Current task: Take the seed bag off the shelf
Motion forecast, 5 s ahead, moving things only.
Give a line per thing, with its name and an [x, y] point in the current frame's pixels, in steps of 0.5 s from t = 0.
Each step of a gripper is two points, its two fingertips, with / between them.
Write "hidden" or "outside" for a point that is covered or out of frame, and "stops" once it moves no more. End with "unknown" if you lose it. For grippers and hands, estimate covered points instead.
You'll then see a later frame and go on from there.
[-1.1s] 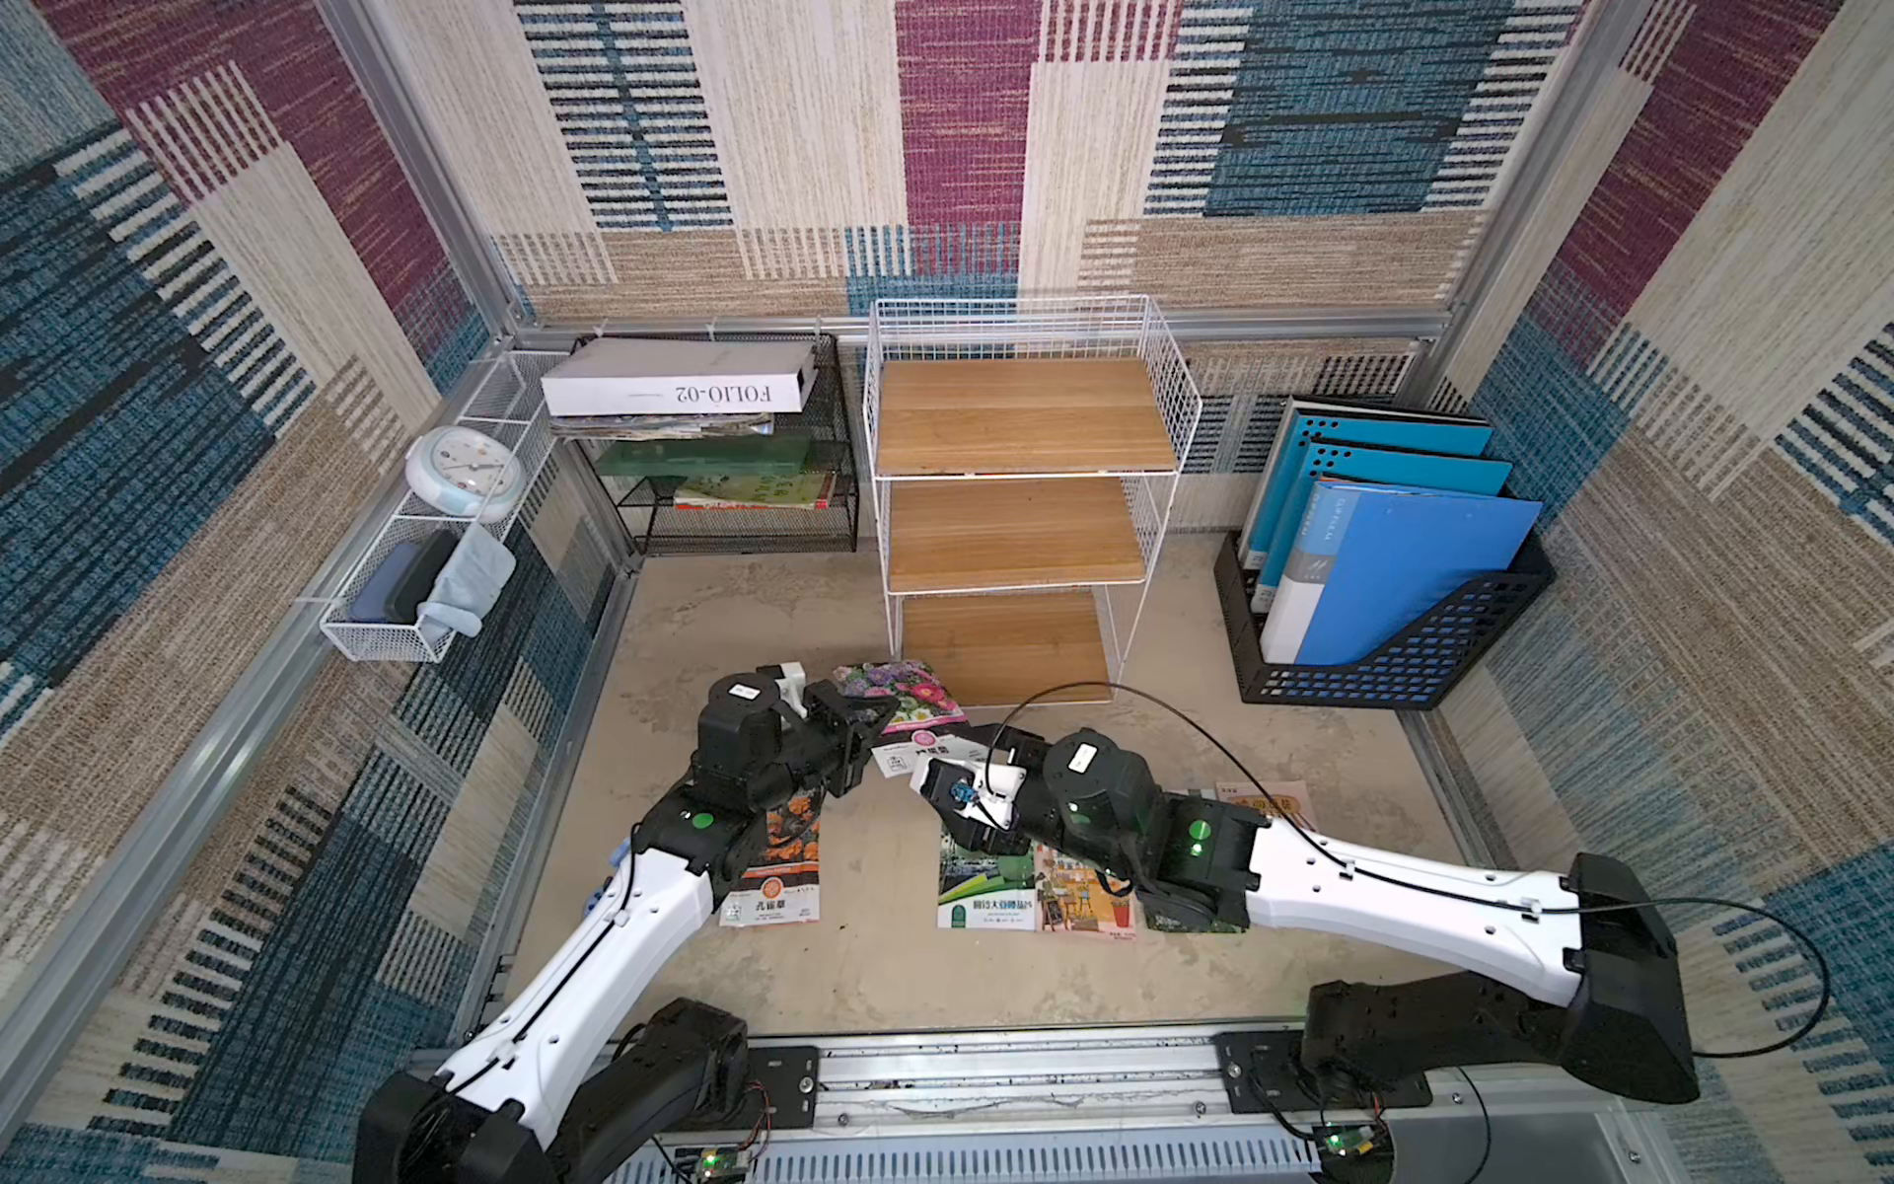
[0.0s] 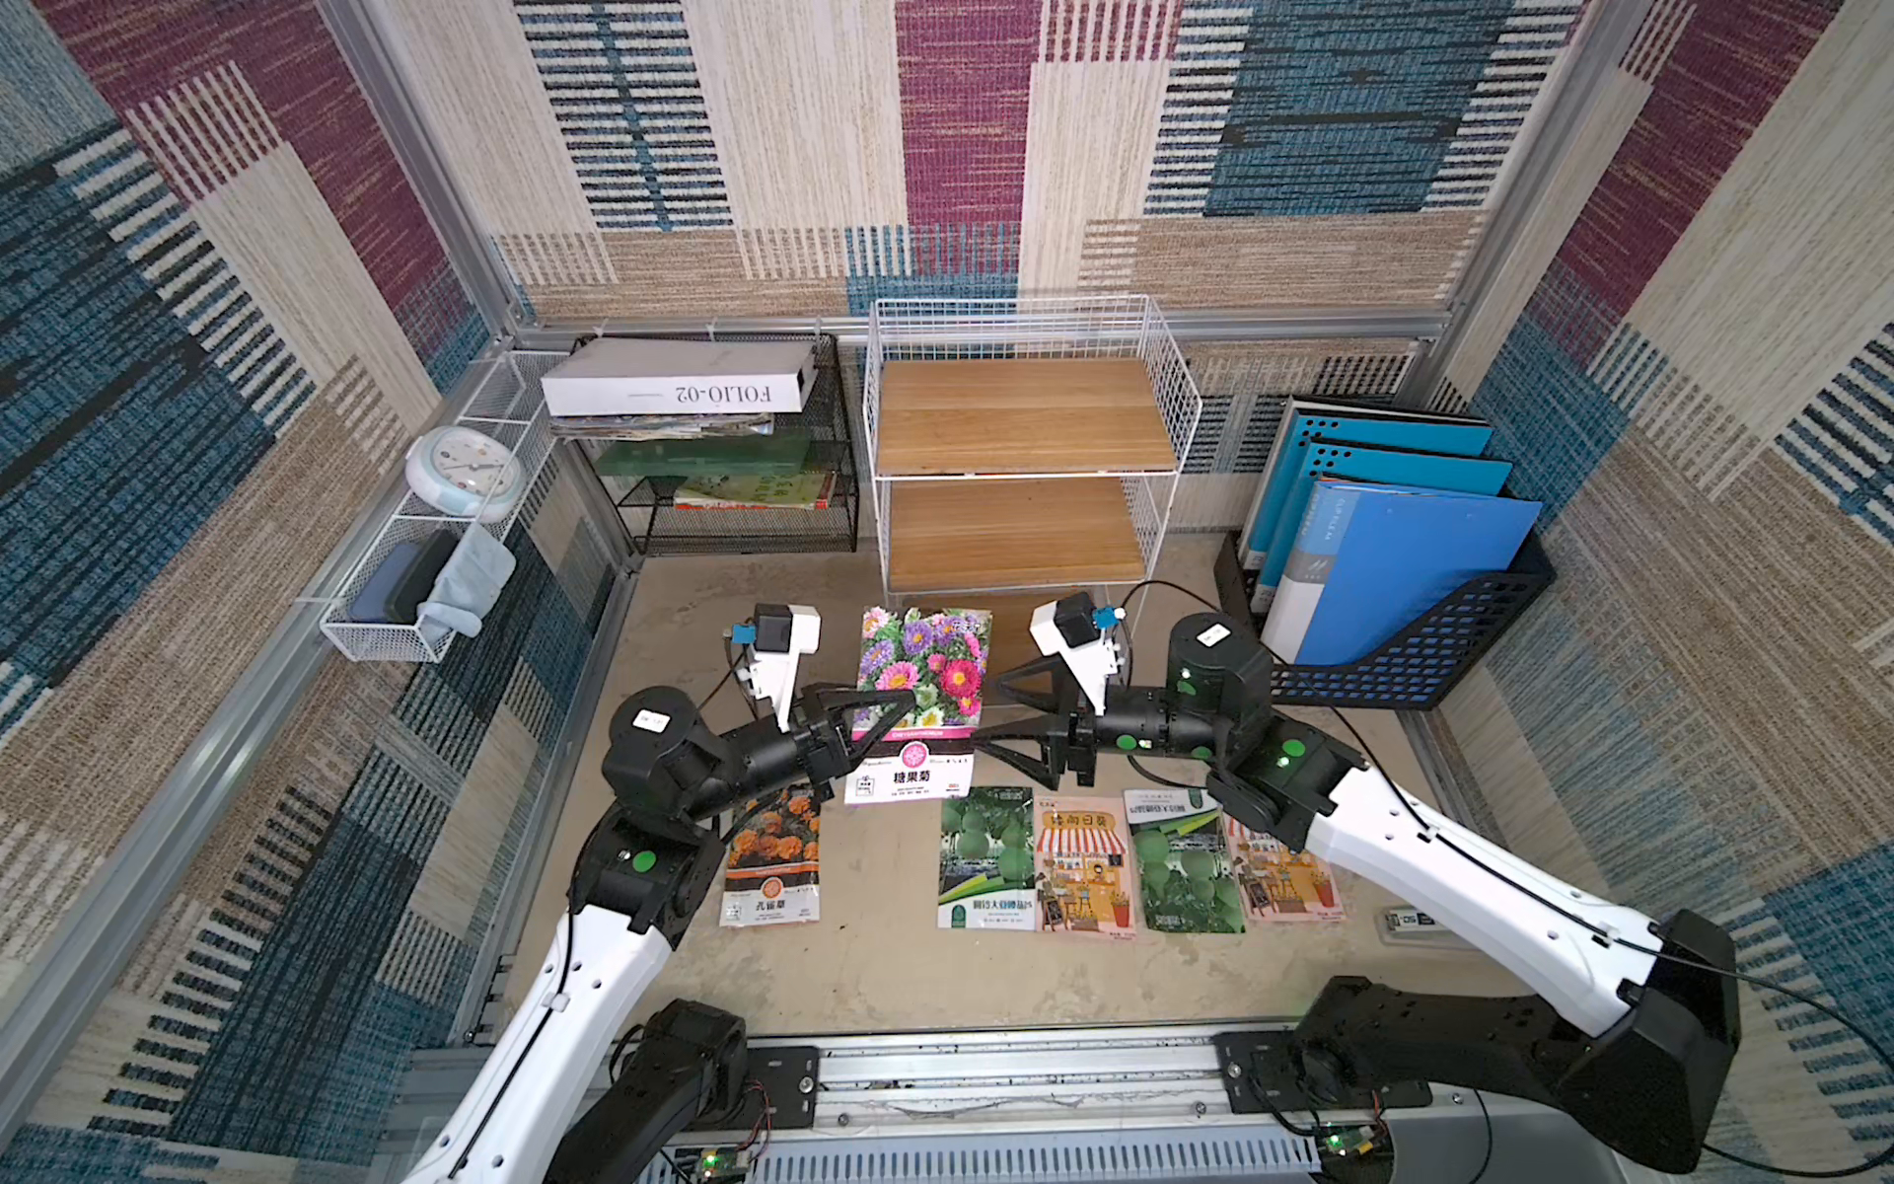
seed bag with pink and purple flowers: [917, 704] [923, 699] [928, 703] [922, 690] [910, 746] [892, 825] [874, 848] stops
robot's left gripper: [910, 695]/[911, 697] [913, 691]/[914, 693] [915, 695]/[916, 698] [888, 674]/[922, 720] [757, 715]/[832, 714] [744, 725]/[821, 713] [749, 733]/[825, 717] [749, 735]/[825, 719] [748, 735]/[824, 720] [760, 752]/[833, 734] [683, 720]/[766, 699]
robot's right gripper: [971, 736]/[986, 686] [958, 733]/[955, 702] [943, 710]/[942, 705] [935, 695]/[935, 693] [931, 736]/[933, 735] [898, 830]/[899, 830] [887, 845]/[888, 845] [880, 845]/[898, 846] [887, 836]/[916, 835] [904, 798]/[938, 794] [1027, 715]/[1069, 704]

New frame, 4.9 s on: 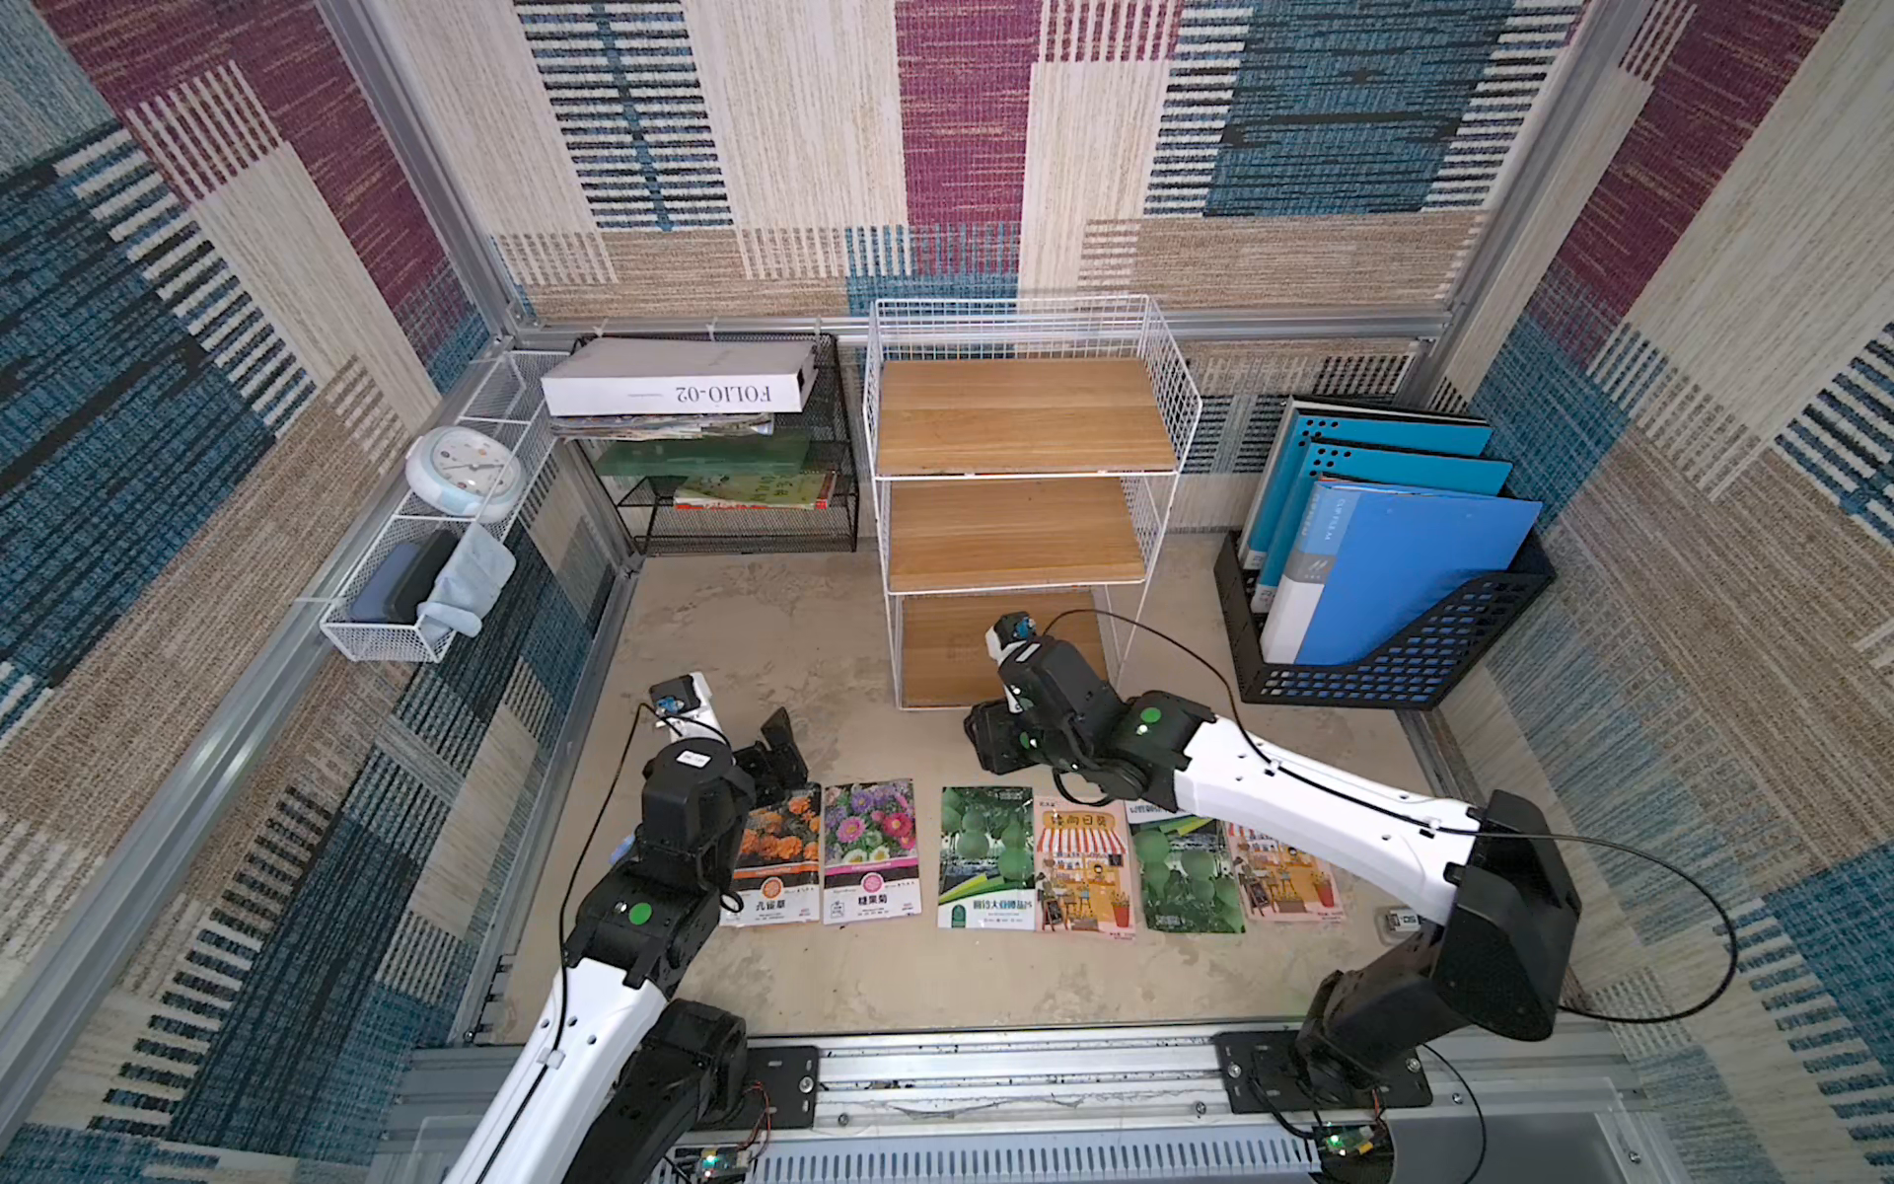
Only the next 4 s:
robot's left gripper: [703, 738]/[784, 714] [684, 738]/[762, 724] [719, 735]/[787, 728] stops
robot's right gripper: [969, 725]/[1009, 715] [1180, 702]/[1231, 699] [1195, 703]/[1245, 702] [1228, 701]/[1279, 703] [1258, 719]/[1311, 725] [1272, 730]/[1322, 735] [1273, 728]/[1321, 733] [1228, 692]/[1295, 689] [1222, 696]/[1295, 691]

